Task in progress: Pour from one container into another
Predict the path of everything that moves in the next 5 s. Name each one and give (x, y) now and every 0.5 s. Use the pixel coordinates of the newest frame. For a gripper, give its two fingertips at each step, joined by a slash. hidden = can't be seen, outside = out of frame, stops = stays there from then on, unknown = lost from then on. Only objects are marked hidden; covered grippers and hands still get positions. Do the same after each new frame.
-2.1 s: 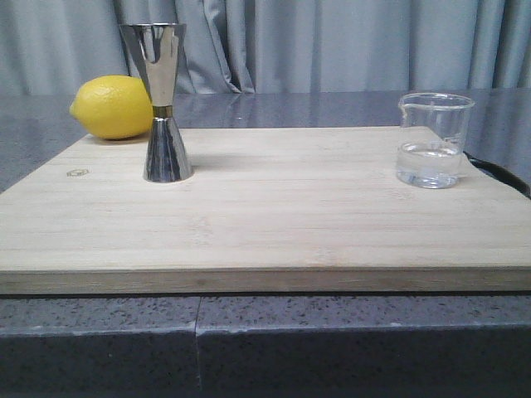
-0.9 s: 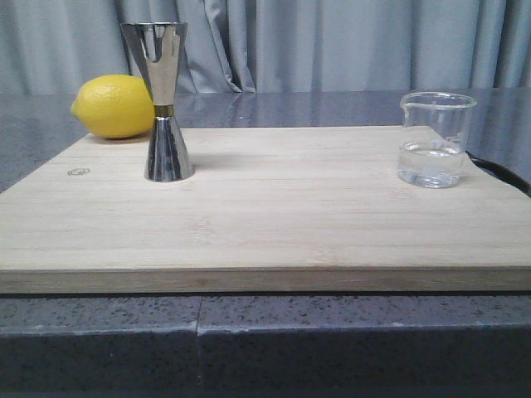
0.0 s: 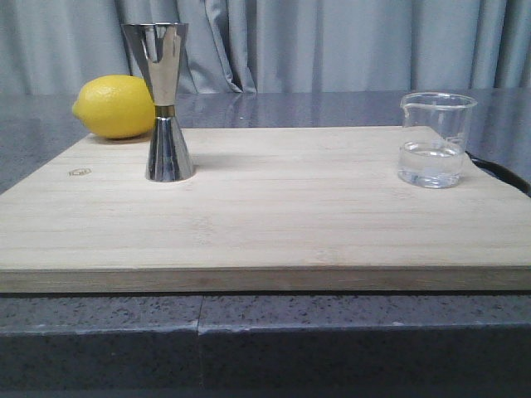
robot's left gripper: outside outside outside outside outside outside outside/(14, 16) (53, 68)/(57, 75) (114, 106)/(118, 119) (179, 96)/(190, 106) (186, 88)/(198, 95)

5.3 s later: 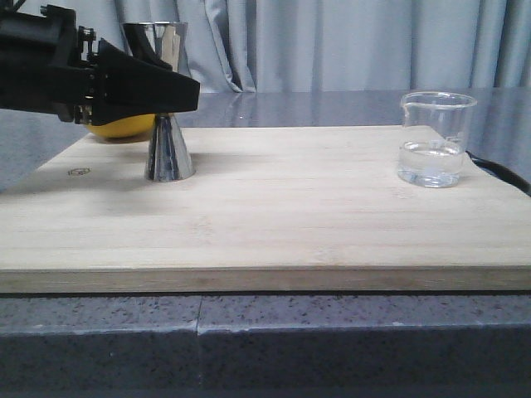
steel double-cone jigger: (163, 101) (162, 97) (191, 51) (188, 50) stops
small clear glass beaker: (434, 140) (434, 140) (434, 140) (434, 140) (434, 140) (434, 140) (434, 140) (434, 140) (433, 140) (419, 95) (402, 38)
robot's left gripper: (188, 89)/(195, 94) (188, 86)/(194, 90) (216, 23)/(222, 26) stops
robot's right gripper: outside outside outside outside outside outside (434, 32)/(503, 26) (386, 118)/(451, 107) (368, 137)/(427, 127) (378, 138)/(418, 131) (368, 57)/(408, 54)

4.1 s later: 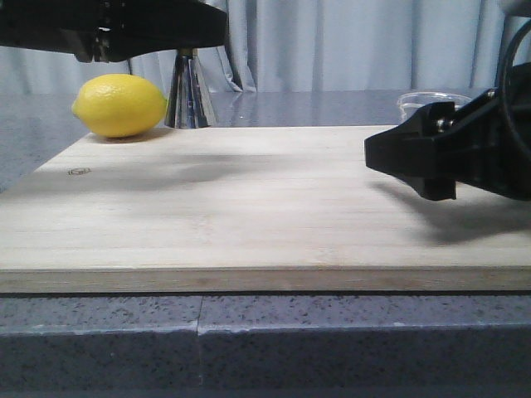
small clear glass beaker: (432, 140) (415, 84) (398, 27) hidden hidden hidden hidden hidden hidden hidden hidden
robot's right gripper: (371, 138)/(424, 130) (378, 138)/(418, 131) (362, 29)/(402, 26) outside outside outside outside outside outside outside outside

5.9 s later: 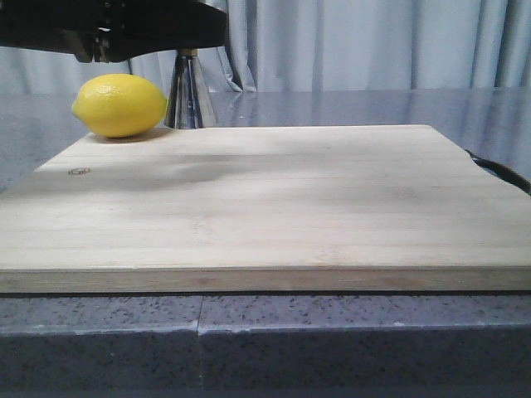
small clear glass beaker: hidden hidden hidden hidden hidden (441, 20) (421, 67) (406, 117) stops
robot's right gripper: outside outside outside outside outside outside (386, 75)/(411, 65) (374, 124)/(398, 112) (373, 128)/(405, 114) (396, 113)/(441, 102) (442, 86)/(501, 73)

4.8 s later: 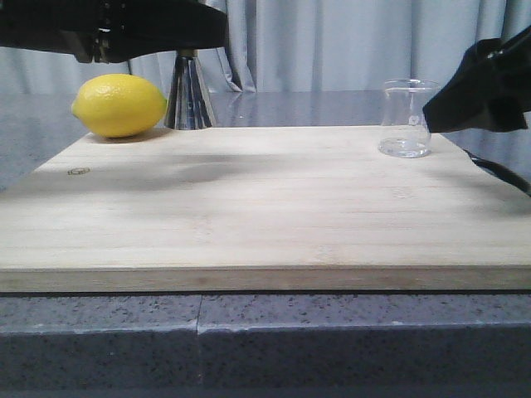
steel double-cone jigger: (186, 50) (186, 50) (186, 50) (202, 66) (219, 87) (222, 98) stops
robot's left gripper: (217, 23)/(223, 25) (217, 23)/(223, 25) (217, 23)/(223, 25) (225, 37)/(231, 39) (250, 74)/(257, 77) (252, 91)/(259, 93) (248, 87)/(264, 94) (184, 61)/(202, 71) outside outside outside
robot's right gripper: (426, 112)/(481, 98) (462, 21)/(524, 12) (463, 20)/(526, 11) (464, 20)/(527, 12) (467, 23)/(529, 14) (468, 24)/outside (468, 24)/outside (478, 16)/outside (523, 19)/outside outside outside

